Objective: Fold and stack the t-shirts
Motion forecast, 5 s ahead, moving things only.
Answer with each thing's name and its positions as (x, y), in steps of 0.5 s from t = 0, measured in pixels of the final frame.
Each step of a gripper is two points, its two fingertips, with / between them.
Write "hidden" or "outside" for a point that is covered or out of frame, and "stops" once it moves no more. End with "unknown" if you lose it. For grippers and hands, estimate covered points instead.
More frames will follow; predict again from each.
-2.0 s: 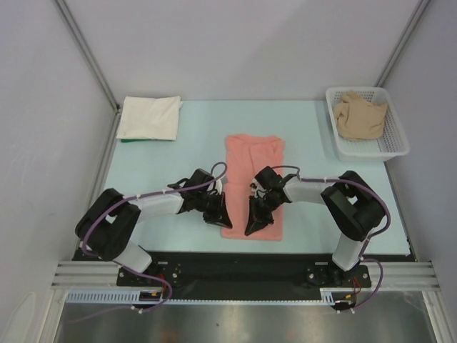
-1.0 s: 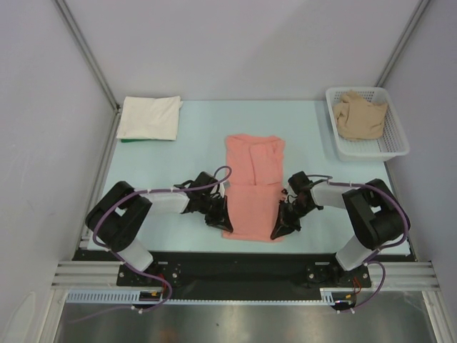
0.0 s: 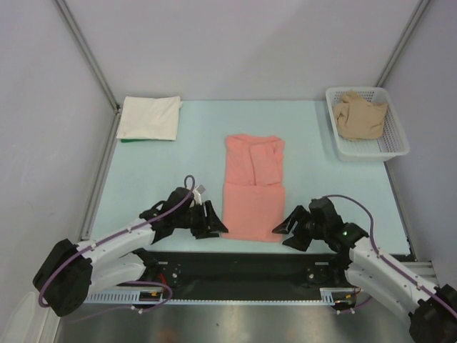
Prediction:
pink t-shirt: (254, 187) (254, 187) (254, 187) (254, 187) (254, 187) (254, 187) (254, 187) (254, 190) (254, 195) (254, 197) (256, 181)
robot's left gripper: (219, 234)/(227, 230) (218, 239)/(223, 231) (218, 239)/(222, 232) (219, 236)/(223, 229) (220, 236)/(225, 230) (222, 237)/(225, 232) (222, 237)/(225, 232) (223, 236)/(224, 235) (218, 240)/(218, 240) (217, 240)/(217, 240) (229, 167)/(229, 167)
robot's right gripper: (273, 231)/(283, 242) (277, 234)/(281, 243) (278, 234)/(282, 243) (278, 233)/(281, 241) (277, 235)/(281, 244) (278, 237)/(280, 244) (278, 237)/(280, 243) (280, 240)/(280, 240) (279, 251)/(279, 251) (277, 242)/(277, 242) (287, 178)/(287, 178)

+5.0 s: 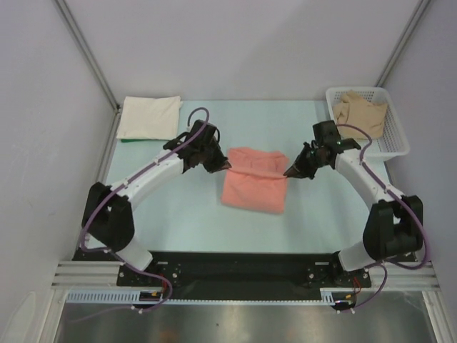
robot's left gripper: (229, 166)/(229, 166) (234, 151)/(234, 151) (235, 147)/(235, 147) (236, 146)/(237, 146) (210, 131)/(229, 126) (197, 175)/(213, 173) (241, 161)/(244, 158) (252, 145)/(255, 143) (248, 146)/(252, 143) (234, 146)/(242, 144) (211, 187)/(225, 185)
robot's right gripper: (286, 175)/(286, 175) (287, 160)/(287, 160) (285, 154)/(285, 154) (285, 153)/(285, 154) (289, 144)/(305, 153) (283, 172)/(290, 176) (263, 155)/(263, 156) (267, 148)/(267, 148) (270, 150)/(270, 151) (267, 142)/(273, 147) (278, 176)/(295, 187)

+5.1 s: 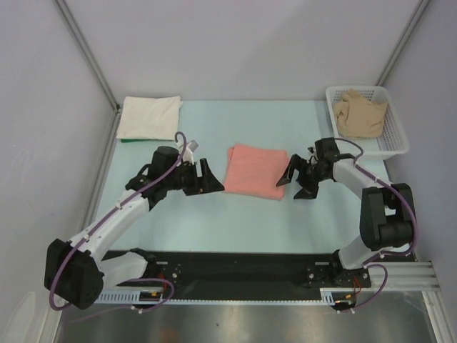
robot's left gripper: (210, 190)/(223, 188) (209, 189)/(222, 187) (202, 175)/(217, 170) (199, 176)/(215, 169) (186, 176)/(202, 168) (181, 178)/(193, 166) (183, 179)/(194, 164) (217, 175)/(226, 161) (229, 173)/(237, 157) (238, 168)/(246, 152) (243, 160)/(244, 159)
robot's right gripper: (278, 185)/(294, 196) (279, 182)/(292, 191) (277, 182)/(283, 188) (287, 182)/(296, 188) (248, 192)/(264, 176) (247, 207)/(250, 189) (242, 194)/(243, 188) (244, 186)/(244, 186) (250, 177)/(250, 177) (250, 173)/(250, 173) (246, 178)/(249, 172)

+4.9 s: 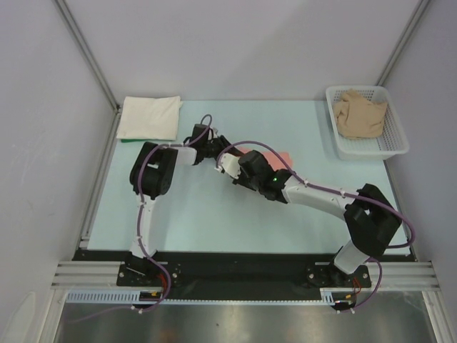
pink t-shirt: (262, 172) (229, 149) (196, 127) (181, 114) (188, 100) (184, 102) (179, 111) (170, 111) (166, 112) (160, 112) (154, 114)
robot's left gripper: (242, 161)/(245, 155) (236, 154)/(236, 154) (201, 102)/(201, 102) (183, 89)/(183, 89) (181, 76)/(181, 76) (179, 79)/(179, 79) (177, 90)/(177, 90) (164, 89)/(164, 89) (157, 87)/(157, 87) (149, 89)/(149, 89) (140, 92)/(140, 92)
robot's right gripper: (247, 176)/(248, 174) (267, 179)/(287, 166) (283, 194)/(306, 185) (278, 193)/(301, 183) (273, 194)/(295, 184) (267, 194)/(288, 184) (262, 195)/(283, 183) (259, 194)/(280, 182) (255, 192)/(275, 180) (251, 192)/(271, 180) (245, 192)/(265, 180)

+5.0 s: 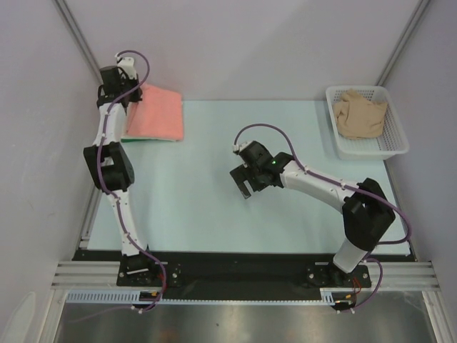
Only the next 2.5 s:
robot's left gripper: (140, 92)/(140, 92) (136, 96)/(136, 96) (134, 97)/(134, 97) (111, 104)/(131, 100) (123, 157)/(139, 143) (184, 189)/(191, 181)
robot's right gripper: (246, 192)/(266, 180) (240, 192)/(259, 180) (241, 193)/(260, 180) (241, 193)/(260, 180) (257, 199)/(280, 192) (285, 203)/(298, 215)

